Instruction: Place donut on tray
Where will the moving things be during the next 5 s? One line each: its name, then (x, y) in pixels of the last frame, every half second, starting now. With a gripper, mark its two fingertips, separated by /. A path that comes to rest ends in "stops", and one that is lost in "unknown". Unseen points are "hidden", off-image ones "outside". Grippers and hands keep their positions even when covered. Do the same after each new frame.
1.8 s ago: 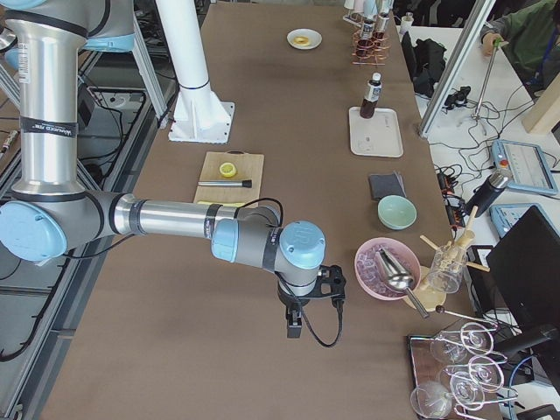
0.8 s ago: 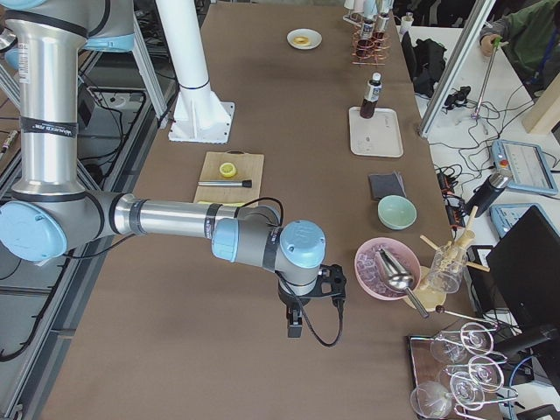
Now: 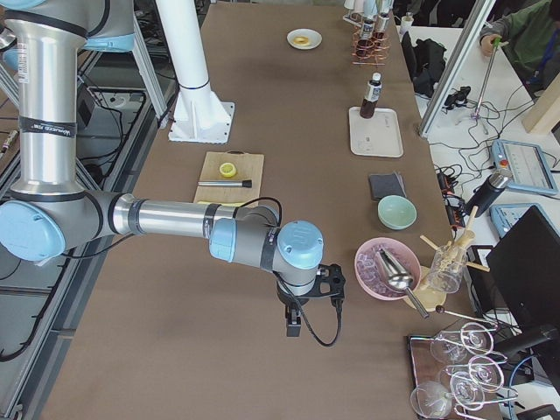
white plate: (304, 39) (304, 39) (304, 39) (304, 39) (304, 39) (301, 39) (305, 40) (309, 49) (310, 64) (307, 80) (302, 96)
yellow glazed donut: (301, 40) (301, 40) (301, 40) (301, 40) (300, 40) (298, 41) (301, 43) (305, 52) (307, 69) (305, 85) (301, 100)
robot's left gripper: outside outside outside/(318, 4) (315, 17)/(311, 22) (309, 27)/(305, 32) (305, 33)/(304, 33) (307, 33)/(307, 33) (313, 33)/(313, 33) (311, 51)/(311, 51) (304, 76)/(304, 76) (290, 92)/(290, 93)
robot's right gripper: (291, 294)/(291, 328) (292, 293)/(293, 327) (294, 290)/(296, 324) (295, 286)/(297, 320) (295, 285)/(297, 319) (295, 285)/(297, 319) (296, 284)/(298, 318) (298, 275)/(300, 309) (303, 251)/(308, 284) (308, 220)/(309, 251) (317, 197)/(310, 224)

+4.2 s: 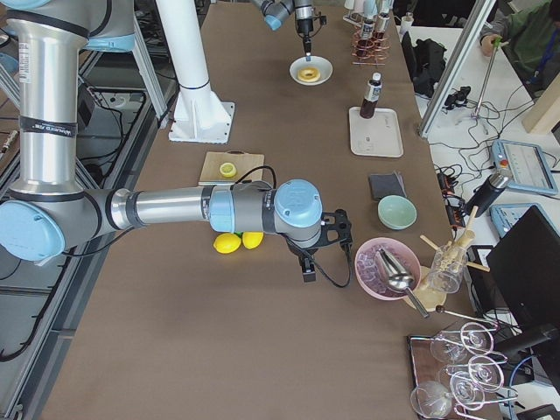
white plate: (311, 70) (306, 86) (301, 101) (298, 110) stops
yellow glazed donut: (308, 74) (304, 90) (299, 106) (297, 115) stops
robot's left gripper: (308, 61)/(308, 61) (298, 83)/(298, 83) (288, 95)/(288, 95) (287, 101)/(288, 101) (283, 105)/(284, 105) stops
robot's right gripper: (304, 241)/(309, 273) (312, 211)/(309, 241) (317, 188)/(309, 214) (302, 151)/(291, 171) (287, 126)/(275, 141) (276, 121)/(267, 129) (275, 118)/(270, 123) (276, 118)/(271, 124) (278, 121)/(272, 127) (279, 123)/(274, 129) (278, 124)/(277, 125)

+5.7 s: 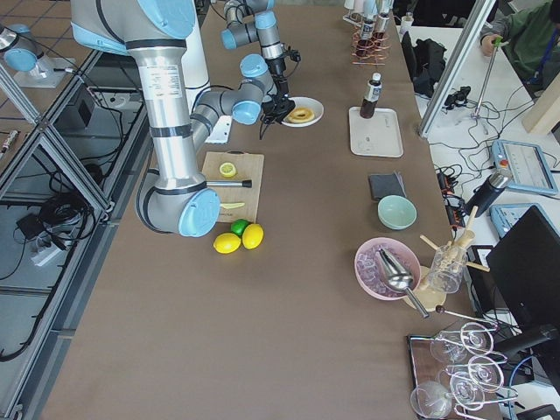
white plate: (299, 112) (307, 114) (321, 115) (344, 116) (367, 117) (383, 123) (386, 132) stops
yellow glazed donut: (300, 115) (308, 118) (322, 120) (344, 121) (366, 121) (382, 127) (386, 136) stops
robot's left gripper: (283, 101)/(285, 103) (294, 81)/(296, 86) (307, 53)/(306, 58) (312, 30)/(309, 33) (312, 20)/(308, 23) (311, 17)/(307, 20) (311, 16)/(307, 19) (313, 15)/(309, 18) (317, 5)/(312, 9) outside outside
robot's right gripper: (281, 122)/(281, 123) (283, 123)/(282, 123) (301, 127)/(301, 128) (326, 127)/(325, 128) (349, 123)/(348, 123) (363, 132)/(362, 132) (366, 135)/(364, 136) (369, 129)/(357, 139) (368, 146)/(354, 161) (353, 197)/(344, 218) (327, 255)/(323, 283)

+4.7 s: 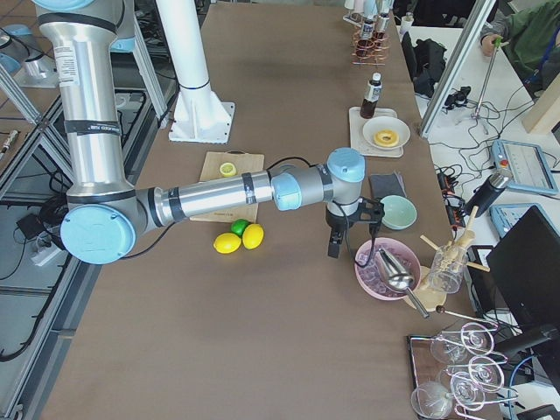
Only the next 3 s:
robot's right gripper: (342, 225)/(336, 249) (316, 271)/(312, 301) (305, 285)/(300, 317) stops

